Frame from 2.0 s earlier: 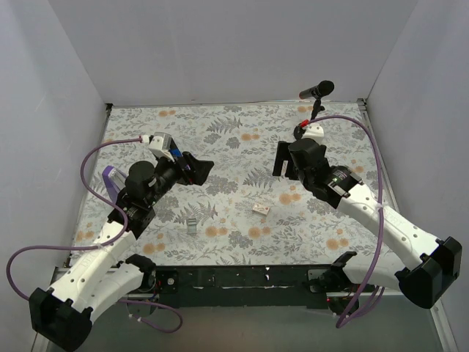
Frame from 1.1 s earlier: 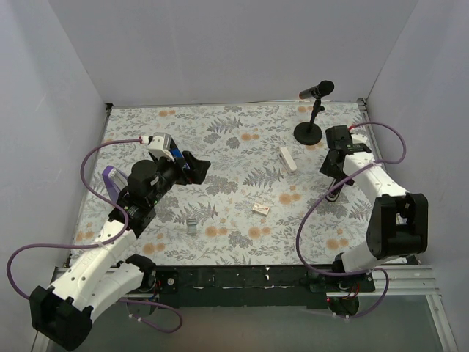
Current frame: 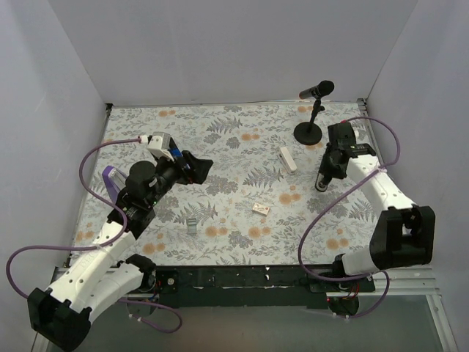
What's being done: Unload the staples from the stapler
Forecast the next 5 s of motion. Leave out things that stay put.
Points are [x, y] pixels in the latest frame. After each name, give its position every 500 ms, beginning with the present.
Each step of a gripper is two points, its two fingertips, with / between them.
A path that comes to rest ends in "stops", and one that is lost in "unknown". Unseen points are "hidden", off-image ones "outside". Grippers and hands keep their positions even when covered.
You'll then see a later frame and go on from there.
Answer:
black and silver stapler: [325, 175] [250, 169] [236, 182] [234, 178] [234, 177] [234, 179] [235, 179] [234, 174] [235, 172] [236, 171] [234, 168]
left gripper: [213, 161]/[202, 183] [223, 166]/[207, 179] [229, 172]/[213, 181] [228, 178]/[216, 187] [233, 184]/[226, 190] [237, 189]/[235, 191] [238, 189]/[236, 191] [237, 184]/[235, 187] [237, 182]/[235, 185] [238, 181]/[236, 185] [232, 180]/[230, 183]
right gripper: [320, 174]/[332, 177] [255, 175]/[262, 187] [241, 183]/[248, 195] [239, 179]/[246, 192] [238, 178]/[245, 191] [238, 180]/[245, 192] [237, 180]/[246, 193] [242, 180]/[251, 192] [238, 179]/[248, 191] [239, 180]/[248, 191] [242, 178]/[253, 189]

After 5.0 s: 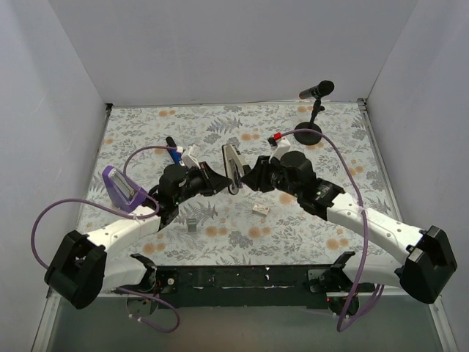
black and silver stapler: [234, 168] [234, 152] [234, 161] [236, 160] [236, 161] [231, 173] [232, 180] [236, 184] [241, 185] [248, 184] [251, 189]
left gripper: [232, 180]/[229, 183] [220, 167]/[218, 170] [218, 168]/[217, 173] [219, 164]/[219, 169] [219, 168]/[220, 172] [221, 190]/[219, 194] [225, 199]/[222, 202] [229, 203]/[227, 206] [234, 206]/[231, 209] [237, 208]/[235, 211] [237, 211]/[235, 214]
right gripper: [242, 178]/[254, 189] [250, 169]/[256, 165] [261, 171]/[264, 165] [263, 168]/[266, 162] [263, 164]/[266, 157] [255, 165]/[259, 159] [251, 165]/[255, 159] [248, 161]/[255, 160] [245, 150]/[259, 161] [241, 142]/[256, 154] [240, 143]/[253, 153]

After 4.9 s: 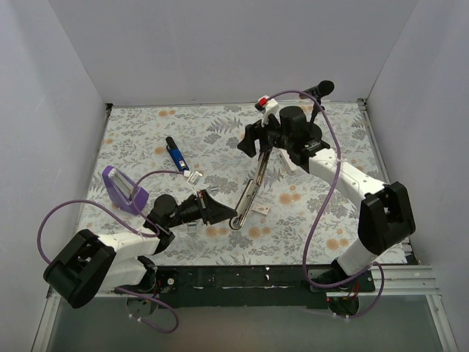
black and silver stapler: [252, 190] [243, 181] [243, 168] [243, 174] [244, 179] [245, 186] [245, 190] [245, 188] [246, 175] [251, 162] [255, 154]
left gripper: [237, 213]/[235, 216] [234, 204]/[232, 207] [235, 192]/[233, 195] [235, 191]/[233, 194] [235, 191]/[233, 194] [235, 192]/[233, 195] [236, 193]/[234, 196] [237, 194]/[234, 197] [239, 190]/[234, 197] [245, 177]/[233, 192] [231, 180]/[220, 197]
right gripper: [238, 146]/[252, 156] [249, 122]/[261, 134] [246, 154]/[259, 160] [245, 159]/[259, 165] [245, 163]/[259, 169] [247, 171]/[262, 177] [249, 183]/[262, 191] [245, 182]/[255, 190] [246, 176]/[253, 181] [250, 162]/[256, 166] [253, 152]/[260, 156]

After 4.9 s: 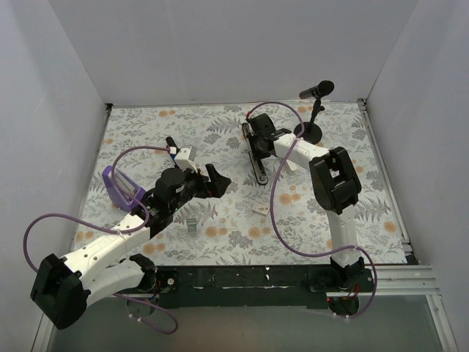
white stapler: [287, 159] [287, 159] [287, 159] [286, 160] [280, 164] [270, 170] [257, 174] [249, 176] [248, 175] [248, 174] [245, 177]
left gripper: [231, 180]/[221, 197] [230, 181]/[218, 199] [229, 182]/[216, 201] [229, 182]/[215, 201] [234, 179]/[217, 192] [238, 178]/[220, 188] [238, 180]/[226, 188] [237, 179]/[229, 188] [233, 176]/[227, 185] [232, 175]/[227, 183] [230, 175]/[226, 181]
right gripper: [252, 152]/[259, 156] [262, 153]/[270, 154] [272, 154]/[282, 153] [279, 155]/[290, 152] [273, 159]/[284, 159] [263, 165]/[273, 167] [256, 170]/[264, 165] [253, 173]/[259, 163] [254, 172]/[261, 162] [254, 171]/[260, 161] [252, 175]/[258, 165]

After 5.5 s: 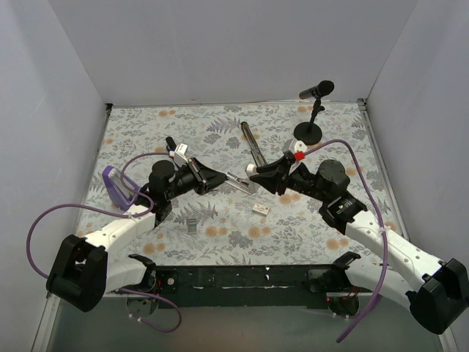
white stapler: [243, 180] [239, 179] [233, 177] [227, 172] [225, 171] [227, 175] [229, 180] [232, 180] [234, 182] [230, 169] [229, 165]
left gripper: [227, 176]/[225, 180] [222, 175]/[220, 178] [216, 174]/[214, 177] [212, 169]/[210, 172] [212, 168]/[210, 170] [213, 171]/[211, 174] [214, 174]/[212, 177] [210, 171]/[207, 174] [211, 172]/[208, 175] [206, 165]/[204, 168] [204, 163]/[203, 166]
right gripper: [250, 178]/[256, 168] [252, 180]/[260, 168] [257, 180]/[266, 170] [256, 184]/[267, 172] [246, 184]/[259, 175] [230, 178]/[245, 178] [216, 171]/[232, 180] [248, 178]/[254, 176] [254, 182]/[264, 174] [241, 178]/[259, 164] [234, 179]/[256, 161]

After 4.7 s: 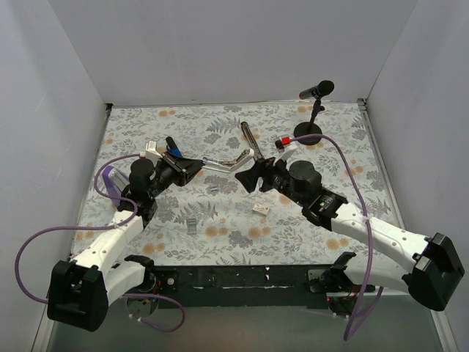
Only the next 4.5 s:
white stapler: [228, 163] [229, 167] [230, 170] [232, 174] [232, 176] [232, 176] [241, 170] [245, 173] [241, 188] [238, 192]
left gripper: [204, 161]/[202, 165] [205, 163]/[203, 167] [206, 165]/[204, 169] [207, 168]/[205, 172] [208, 169]/[206, 172] [207, 169]/[205, 173] [210, 156]/[205, 167] [199, 148]/[189, 160] [181, 157]/[172, 168] [180, 163]/[173, 175]
right gripper: [235, 175]/[256, 160] [233, 181]/[256, 161] [231, 186]/[256, 163] [230, 186]/[243, 161] [228, 188]/[235, 170] [228, 184]/[233, 172] [239, 178]/[246, 168] [242, 179]/[251, 173] [238, 188]/[245, 191] [234, 191]/[242, 196]

